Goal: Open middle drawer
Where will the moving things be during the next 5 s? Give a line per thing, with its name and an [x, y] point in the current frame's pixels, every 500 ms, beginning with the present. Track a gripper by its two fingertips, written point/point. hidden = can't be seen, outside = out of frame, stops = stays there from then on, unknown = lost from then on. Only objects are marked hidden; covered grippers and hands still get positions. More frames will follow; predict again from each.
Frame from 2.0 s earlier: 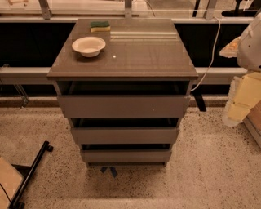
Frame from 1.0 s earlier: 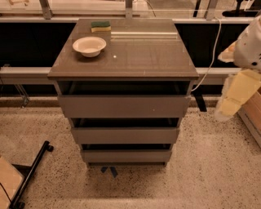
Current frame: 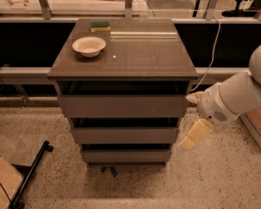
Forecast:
robot gripper: [180, 149]/[187, 98] [172, 152]/[181, 109] [166, 155]/[178, 112] [154, 157]/[169, 119] [150, 157]/[166, 122] [148, 156]/[163, 123] [144, 152]/[158, 123] [141, 147]/[155, 122] [141, 143]/[153, 123] [142, 138]/[150, 124] [144, 134]/[148, 126]

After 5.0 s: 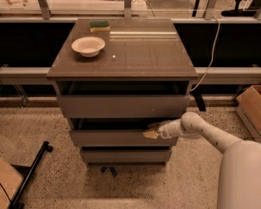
grey drawer: [124, 133] [124, 135] [124, 136] [124, 137] [124, 138] [124, 138] [124, 138] [124, 138] [124, 140] [124, 142] [124, 144]
robot gripper: [144, 134]/[148, 126] [143, 137]/[146, 129] [143, 138]/[145, 131] [143, 139]/[145, 132] [143, 140]/[146, 133] [141, 142]/[146, 133] [139, 144]/[147, 132] [141, 149]/[156, 131] [142, 150]/[156, 134] [144, 152]/[154, 140] [146, 155]/[152, 146]

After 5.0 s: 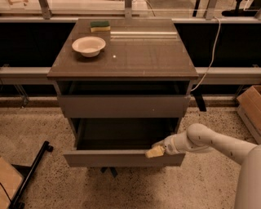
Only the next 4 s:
grey drawer: [124, 144] [124, 146] [124, 148] [124, 149] [124, 150] [124, 150] [124, 150] [124, 151] [124, 153]
robot gripper: [146, 155]/[152, 146] [149, 158]/[154, 149] [151, 162]/[155, 154] [152, 164]/[157, 156] [153, 165]/[159, 157] [151, 167]/[162, 155] [150, 169]/[165, 153] [151, 172]/[167, 154] [153, 175]/[170, 158]

